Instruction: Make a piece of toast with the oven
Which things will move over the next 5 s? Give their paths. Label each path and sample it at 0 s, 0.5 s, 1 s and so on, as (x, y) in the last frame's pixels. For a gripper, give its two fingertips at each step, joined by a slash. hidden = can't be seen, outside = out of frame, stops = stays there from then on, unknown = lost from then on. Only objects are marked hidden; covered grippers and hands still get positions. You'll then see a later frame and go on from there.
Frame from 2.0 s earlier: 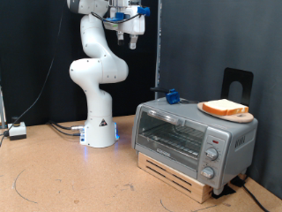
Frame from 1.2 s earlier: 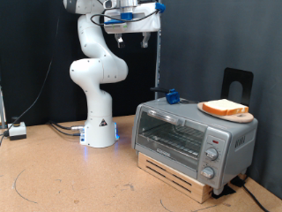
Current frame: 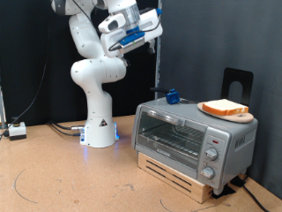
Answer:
glass oven door with gray handle: (168, 138) (168, 138) (168, 138) (168, 138) (168, 138) (168, 138) (168, 138) (166, 140) (162, 143) (159, 147) (156, 151)
gripper: (129, 65)/(150, 54) (130, 67)/(148, 55) (129, 74)/(147, 62) (131, 80)/(149, 68) (136, 102)/(155, 91) (135, 114)/(154, 104) (138, 119)/(156, 108) (130, 125)/(150, 115) (121, 133)/(143, 125) (116, 141)/(138, 133) (110, 148)/(133, 141)

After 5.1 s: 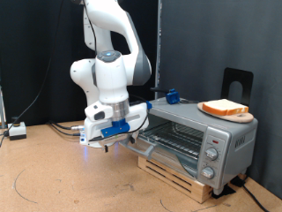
glass oven door with gray handle: (155, 152) (152, 159) (150, 166) (149, 170) (149, 176) stops
gripper: (108, 150)/(131, 143) (106, 165)/(131, 158) (105, 180)/(131, 174) (107, 188)/(133, 181) (91, 188)/(117, 183) (79, 184)/(107, 177) (93, 172)/(118, 159) (96, 147)/(118, 130) (94, 131)/(115, 114) (124, 112)/(131, 89) (133, 100)/(132, 81)

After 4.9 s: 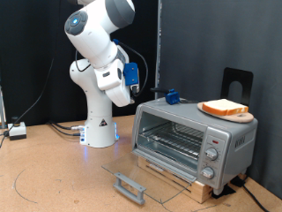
gripper: (132, 100)/(132, 81) (147, 89)/(139, 75) (156, 73)/(144, 63) (160, 68)/(148, 60) (161, 60)/(149, 55) (155, 62)/(148, 57) (155, 65)/(148, 60) (163, 79)/(157, 73) (172, 83)/(164, 78) (175, 93)/(167, 87) (176, 99)/(168, 91)

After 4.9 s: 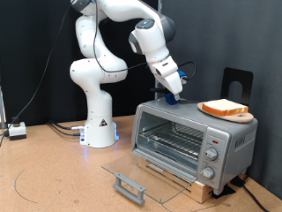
spatula with blue grip block: (173, 97) (173, 97) (173, 97) (172, 97) (172, 98) (172, 98) (172, 98) (172, 92) (171, 86) (171, 81) (160, 86)
gripper: (176, 98)/(168, 91) (177, 99)/(169, 92) (175, 98)/(171, 94) (175, 99)/(170, 95) (177, 100)/(169, 95) (176, 101)/(168, 96) (176, 102)/(168, 96) (174, 100)/(169, 97) (175, 98)/(171, 94) (170, 84)/(166, 81) (163, 88)/(159, 85)

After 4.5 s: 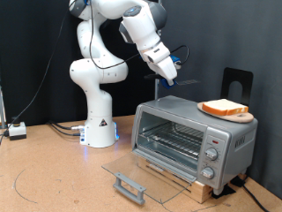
spatula with blue grip block: (171, 81) (160, 86) (150, 90) (142, 94) (148, 98) (157, 106) (169, 113) (177, 111) (181, 105) (187, 106) (195, 109)
gripper: (170, 84)/(166, 81) (163, 88)/(159, 85) (149, 93)/(148, 90) (141, 98)/(140, 94) (145, 99)/(143, 97) (157, 111)/(153, 108) (169, 118)/(165, 114) (179, 113)/(175, 110) (180, 108)/(176, 105) (184, 109)/(180, 106) (193, 112)/(189, 109)

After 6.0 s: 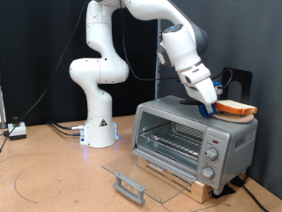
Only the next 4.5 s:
spatula with blue grip block: (211, 109) (212, 109) (213, 110) (205, 101) (196, 100) (171, 100) (146, 100) (124, 101) (125, 113) (126, 125)
slice of bread: (236, 107) (237, 106) (238, 104) (231, 93) (221, 92) (197, 94) (174, 92) (151, 95) (151, 107) (151, 120)
gripper: (209, 112)/(205, 109) (213, 112)/(210, 111) (210, 114)/(207, 111) (202, 105)/(200, 101) (193, 103)/(190, 100) (169, 104)/(166, 101) (143, 104)/(142, 100) (116, 104)/(115, 100) (119, 110)/(117, 106) (123, 129)/(121, 124)

